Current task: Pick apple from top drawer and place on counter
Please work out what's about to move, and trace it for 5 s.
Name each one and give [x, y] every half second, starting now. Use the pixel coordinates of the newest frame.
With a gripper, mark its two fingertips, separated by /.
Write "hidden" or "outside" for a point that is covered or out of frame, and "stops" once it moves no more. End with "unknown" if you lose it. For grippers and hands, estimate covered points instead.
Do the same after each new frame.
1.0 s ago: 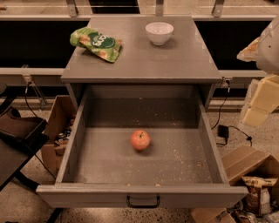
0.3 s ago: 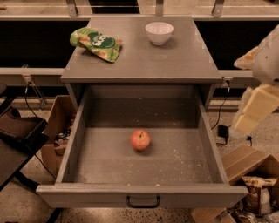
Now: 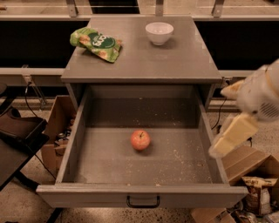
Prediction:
red apple: [140, 140] [140, 140] [140, 140] [140, 140] [140, 140] [140, 140] [140, 140] [140, 140] [137, 140] [148, 123] [163, 99]
robot gripper: [213, 154]/[221, 92] [180, 159]/[193, 106] [161, 153]/[177, 105] [149, 141]/[167, 96] [133, 143]/[150, 100] [127, 147]/[143, 107] [129, 152]/[144, 114] [132, 153]/[142, 126] [130, 152]/[137, 132] [141, 134]/[148, 115] [156, 110]/[163, 92]

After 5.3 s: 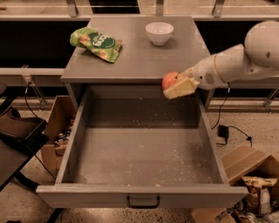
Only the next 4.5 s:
red apple: [174, 83] [174, 61] [178, 45] [177, 41] [162, 56] stops
robot gripper: [166, 95]/[173, 77] [166, 70]/[173, 55] [168, 53]/[176, 39] [166, 49]/[174, 36] [153, 64]/[160, 51] [153, 64]/[160, 51] [153, 64]/[161, 49] [155, 65]/[165, 44] [176, 62]/[192, 33] [220, 57]/[239, 22]

